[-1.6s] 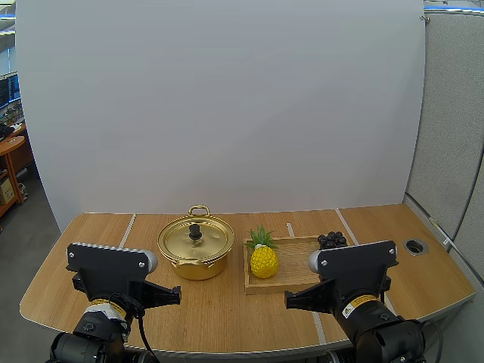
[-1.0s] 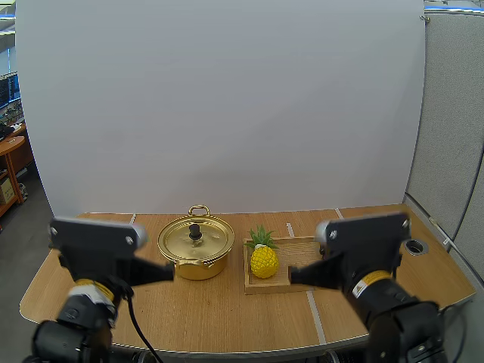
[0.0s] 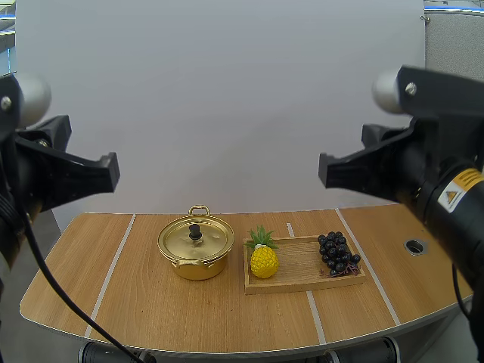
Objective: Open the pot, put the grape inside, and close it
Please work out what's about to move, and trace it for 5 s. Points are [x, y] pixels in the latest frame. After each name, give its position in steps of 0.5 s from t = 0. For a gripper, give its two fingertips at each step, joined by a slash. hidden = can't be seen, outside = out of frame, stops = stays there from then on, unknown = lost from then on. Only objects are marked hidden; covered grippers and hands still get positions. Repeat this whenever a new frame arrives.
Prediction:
left gripper: [54, 121]/[67, 118] [91, 137]/[100, 137] [123, 153]/[128, 155] [145, 169]/[150, 171] [153, 187]/[162, 190] [156, 206]/[171, 208] [161, 216]/[181, 218] [169, 213]/[189, 217] [178, 214]/[197, 223] [188, 221]/[204, 231] [189, 225]/[201, 232]
right gripper: [366, 129]/[378, 129] [354, 157]/[363, 157] [343, 188]/[352, 187] [331, 220]/[349, 219] [325, 228]/[352, 226] [320, 230]/[358, 226] stops

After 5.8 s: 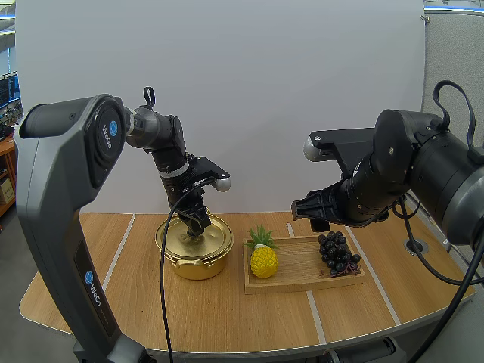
gold pot lid with black knob: [193, 237] [184, 170] [175, 103] hidden hidden hidden hidden hidden hidden hidden hidden
left gripper: [191, 232]/[197, 235] [179, 167]/[187, 171] [167, 102]/[177, 106] outside outside outside outside outside outside outside outside
right gripper: [318, 231]/[361, 226] [318, 230]/[361, 226] [318, 229]/[361, 225] [323, 227]/[366, 223] [332, 222]/[374, 219] [344, 227]/[383, 225] [353, 229]/[389, 226] [355, 225]/[390, 220] [355, 223]/[390, 219] [355, 222]/[390, 218] [348, 222]/[391, 219]

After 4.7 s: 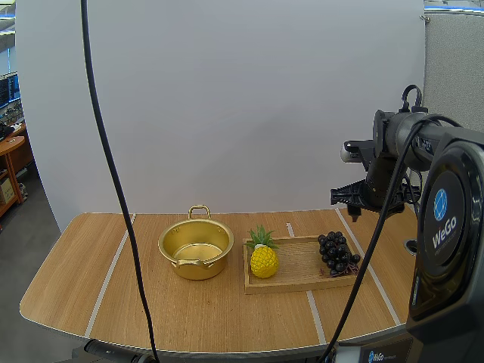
bunch of dark grapes: [337, 253] [337, 253] [337, 253] [337, 253] [337, 253] [337, 253] [337, 253] [339, 253] [339, 231] [349, 173] [333, 157]
right gripper: [355, 222]/[389, 218] [345, 223]/[388, 220] [338, 231]/[376, 228] [330, 241]/[364, 237] [325, 244]/[359, 239] [326, 241]/[358, 237] [321, 264]/[355, 260] [327, 262]/[349, 260] [327, 237]/[349, 235] [336, 174]/[358, 174] [319, 156]/[343, 157]

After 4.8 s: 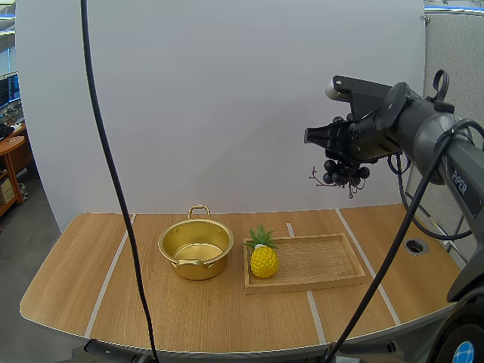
bunch of dark grapes: [345, 155] [315, 159] [265, 174] [240, 174] [223, 184] [206, 198] [190, 211] [193, 224] [198, 236] [197, 241] [195, 244]
right gripper: [331, 153]/[355, 155] [301, 160]/[325, 161] [251, 181]/[273, 176] [227, 183]/[248, 176] [211, 193]/[231, 186] [196, 208]/[215, 199] [181, 222]/[198, 212] [183, 233]/[201, 224] [189, 246]/[207, 237] [188, 251]/[206, 242] [184, 254]/[205, 244]

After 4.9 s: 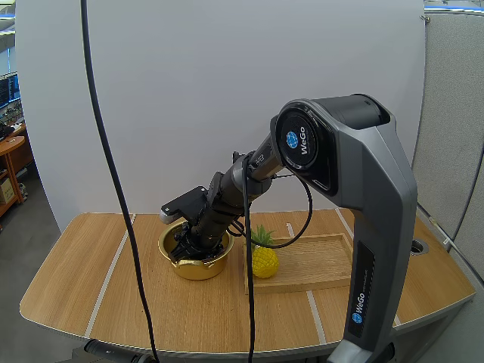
gold pot lid with black knob: hidden hidden hidden hidden hidden hidden hidden hidden [132, 0] [143, 31] [156, 82]
left gripper: outside outside outside outside outside outside outside outside outside [141, 45]/[152, 48] [148, 75]/[158, 78]
right gripper: [185, 254]/[204, 245] [181, 256]/[209, 242] [173, 235]/[202, 223] [211, 198]/[247, 189] [253, 172]/[297, 166] [293, 162]/[342, 158] [312, 186]/[364, 179] [330, 209]/[386, 199] [330, 221]/[386, 210] [322, 221]/[379, 211] [317, 221]/[375, 212]

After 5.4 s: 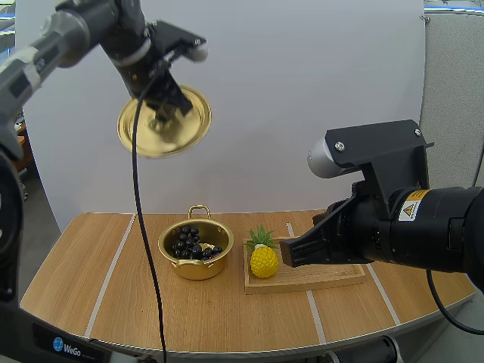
gold pot lid with black knob: [164, 122] [173, 170] [182, 219] [190, 230] [196, 233] [198, 234] [198, 236] stops
left gripper: [157, 116]/[167, 119] [168, 164]/[177, 168] [179, 213]/[187, 217] [187, 225]/[194, 229] [193, 228]/[200, 232] [196, 229]/[203, 233] [195, 231]/[203, 235] [195, 233]/[202, 236] [194, 233]/[202, 237] [194, 234]/[201, 238] [190, 231]/[208, 245]

